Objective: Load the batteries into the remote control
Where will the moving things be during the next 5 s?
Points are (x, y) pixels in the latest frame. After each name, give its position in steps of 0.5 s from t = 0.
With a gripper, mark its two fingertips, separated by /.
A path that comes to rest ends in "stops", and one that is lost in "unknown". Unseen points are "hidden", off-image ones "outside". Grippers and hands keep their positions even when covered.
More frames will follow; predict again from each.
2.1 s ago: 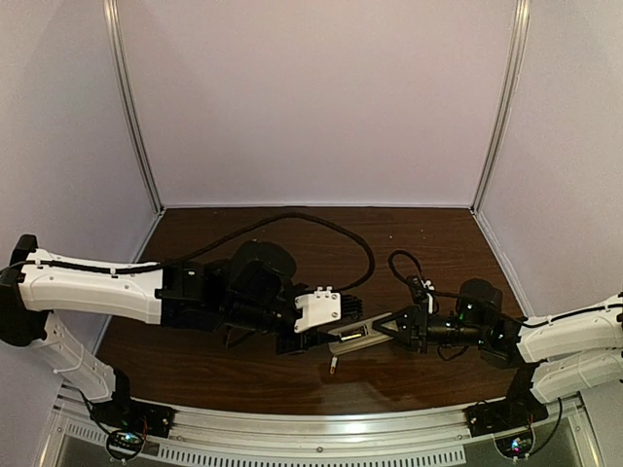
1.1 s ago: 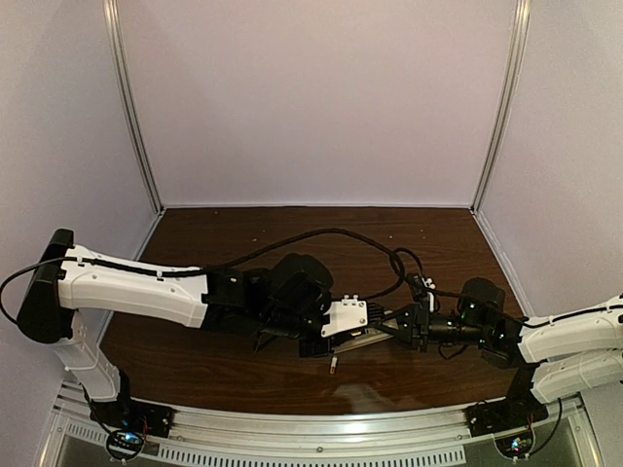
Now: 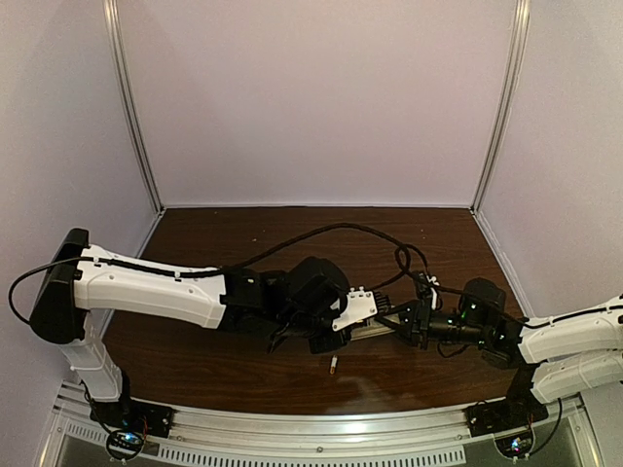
grey remote control: (369, 325) (368, 328) (369, 331) (369, 338) (371, 349) (372, 361) (368, 373) (364, 379) stops
black and gold battery: hidden hidden hidden (359, 337) (359, 350) (360, 362) (357, 374) (354, 381) stops
robot's left gripper: (351, 320)/(352, 325) (354, 322)/(356, 327) (351, 313)/(357, 328) (352, 316)/(358, 337) (344, 319)/(348, 344) (332, 340)/(327, 364) (342, 372)/(333, 389) (347, 381)/(338, 397) (348, 386)/(340, 399) (348, 391)/(339, 403) (346, 394)/(340, 403)
robot's right gripper: (376, 317)/(377, 321) (379, 320)/(380, 325) (380, 321)/(381, 326) (379, 325)/(380, 331) (380, 333)/(381, 338) (382, 348)/(384, 353) (376, 360)/(379, 364) (373, 365)/(375, 369) (370, 369)/(373, 373) stops

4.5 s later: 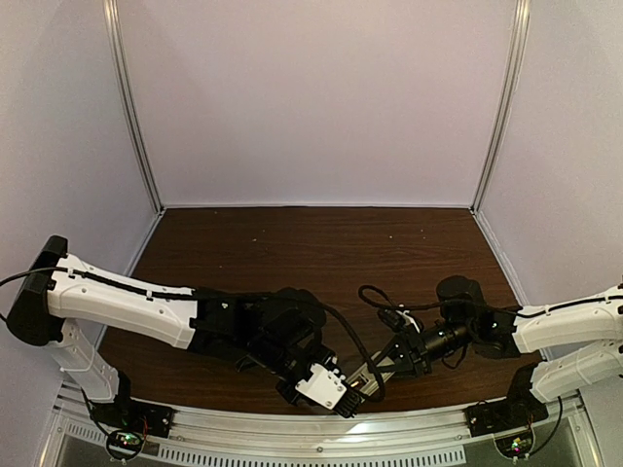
grey remote control: (363, 382) (361, 382) (359, 383) (359, 384) (358, 385) (356, 387) (355, 380) (354, 373) (355, 371) stops
black and gold battery: (354, 384) (353, 385) hidden hidden hidden (347, 396) (346, 387) (344, 379) (345, 377) stops
robot's left gripper: (348, 391)/(339, 404) (347, 394)/(340, 403) (350, 392)/(345, 400) (353, 390)/(349, 398) (356, 388)/(352, 393) (357, 383)/(351, 392) (356, 351)/(351, 376) (339, 330)/(350, 353) (343, 346)/(354, 367) (342, 353)/(352, 373) (344, 354)/(352, 369)
robot's right gripper: (369, 370)/(371, 374) (368, 371)/(370, 375) (367, 371)/(370, 375) (367, 371)/(370, 375) (367, 372)/(369, 375) (367, 374)/(369, 377) (366, 369)/(368, 372) (365, 359)/(367, 363) (366, 357)/(368, 361) stops

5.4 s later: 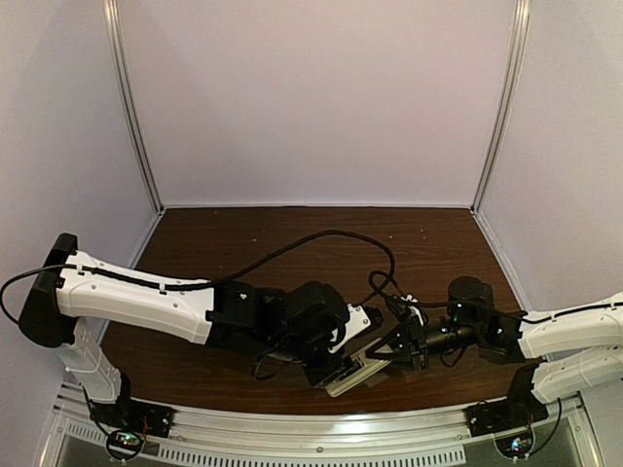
grey remote control: (356, 367) (359, 376) (359, 382) (358, 388) (356, 391) (354, 393) (354, 394) (352, 395) (349, 400) (347, 403) (344, 405)
black and gold battery: (347, 373) (349, 382) (350, 388) (349, 395) (348, 398) (348, 400) (348, 401) (346, 402) hidden hidden hidden
robot's left gripper: (342, 349)/(354, 371) (345, 330)/(356, 359) (330, 370)/(323, 394) (341, 399)/(331, 416) (347, 403)/(339, 415) (345, 407)/(337, 417) (345, 407)/(340, 415) (349, 410)/(345, 416) (347, 415)/(343, 422) (347, 413)/(341, 422) (342, 416)/(339, 421)
robot's right gripper: (367, 354)/(369, 358) (369, 358)/(371, 362) (370, 367)/(372, 370) (367, 374)/(369, 377) (366, 378)/(368, 381) (364, 380)/(366, 383) (363, 382)/(365, 385) (361, 383)/(364, 386) (359, 389)/(361, 391) stops

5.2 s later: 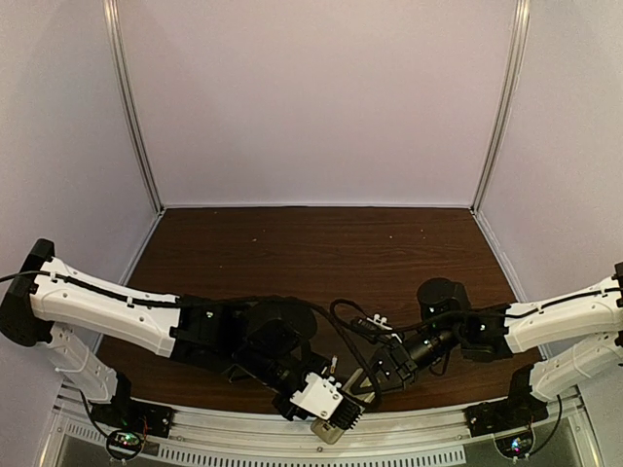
grey remote control: (343, 406) (341, 402) (344, 384) (347, 364) (350, 356) (352, 352) (373, 335) (395, 318) (408, 317) (415, 314) (417, 311)
black and gold battery: hidden hidden (335, 387) (338, 370) (341, 362) (343, 356) (364, 338) (385, 320) (399, 319) (406, 315) (409, 312)
robot's left gripper: (348, 406)/(343, 413) (346, 400)/(337, 415) (324, 351)/(316, 390) (324, 330)/(333, 364) (334, 343)/(341, 365) (338, 340)/(343, 355) (302, 290)/(329, 336) (309, 335)/(325, 366) (323, 332)/(314, 367) (348, 347)/(332, 369) (343, 361)/(326, 377)
robot's right gripper: (352, 393)/(354, 395) (350, 389)/(352, 391) (353, 372)/(355, 373) (357, 352)/(360, 352) (360, 345)/(363, 345) (362, 341)/(365, 340) (393, 313)/(396, 315) (407, 310)/(410, 310) (418, 310)/(421, 311) (425, 305)/(428, 307) (428, 303)/(430, 305)

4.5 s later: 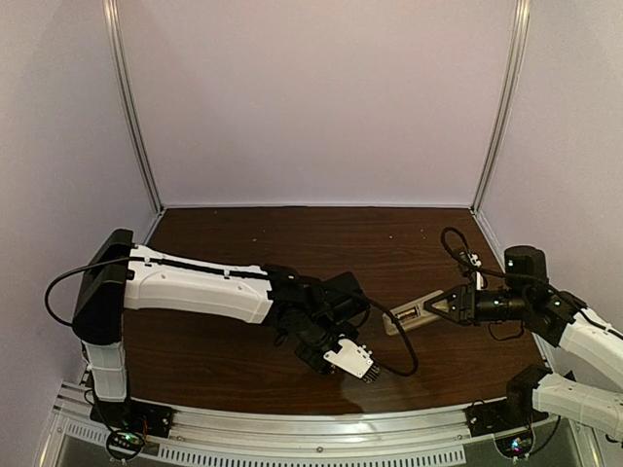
grey remote control: (416, 313) (417, 311) (417, 310) (417, 311) (417, 312) (418, 314) (418, 317) (417, 318) (403, 316) (385, 313) (381, 308)
black and gold battery: (407, 314) (410, 312) (409, 311) (409, 312) (409, 313) (409, 315) (410, 318) (408, 320) (394, 318) (377, 315) hidden
white and gold battery: (333, 365) hidden hidden hidden (333, 372) (333, 372) hidden hidden (366, 281) (378, 309) hidden
robot's left gripper: (348, 347)/(332, 369) (343, 361)/(326, 377) (339, 365)/(323, 380) (338, 360)/(330, 369) (335, 365)/(330, 370) (327, 376)/(323, 385) (326, 378)/(325, 382) (343, 345)/(343, 348) (367, 286)/(368, 289) (381, 308)/(382, 311) (385, 306)/(386, 309)
robot's right gripper: (425, 305)/(428, 307) (428, 303)/(430, 305) (428, 302)/(430, 305) (428, 302)/(430, 304) (429, 302)/(430, 304) (428, 306)/(430, 308) (429, 308)/(430, 310) (429, 309)/(431, 311) (414, 308)/(416, 310) (396, 304)/(397, 307) (392, 298)/(393, 301)

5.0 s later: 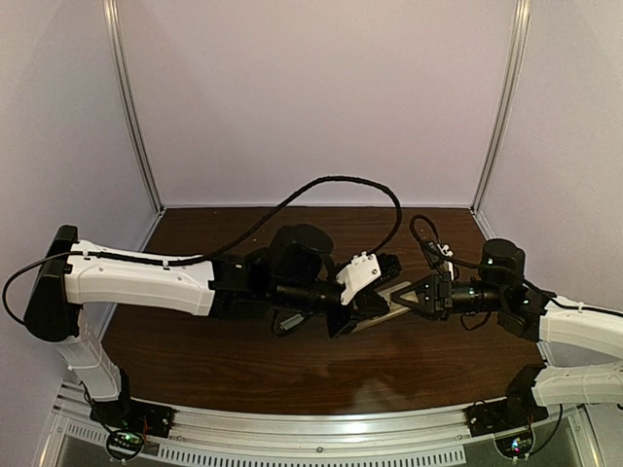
grey remote control: (381, 307) (380, 309) (380, 309) (380, 309) (379, 312) (376, 324) (370, 346) (360, 360) (355, 366) stops
black and gold battery: hidden hidden hidden hidden hidden (368, 326) (366, 342) hidden (347, 373) stops
white and gold battery: hidden hidden hidden hidden (372, 313) (370, 326) (364, 352) (352, 369) (348, 376) stops
robot's left gripper: (385, 306)/(386, 309) (383, 303)/(384, 306) (380, 304)/(381, 307) (376, 307)/(377, 310) (373, 303)/(377, 315) (361, 306)/(364, 329) (355, 349)/(349, 366) (362, 351)/(357, 363) (364, 361)/(360, 369) (364, 365)/(360, 373) (363, 368)/(362, 370)
robot's right gripper: (392, 298)/(393, 300) (392, 299)/(392, 302) (391, 300)/(392, 303) (391, 300)/(392, 302) (391, 301)/(391, 304) (388, 316)/(390, 319) (379, 334)/(381, 336) (369, 350)/(371, 351) (364, 353)/(366, 354) stops

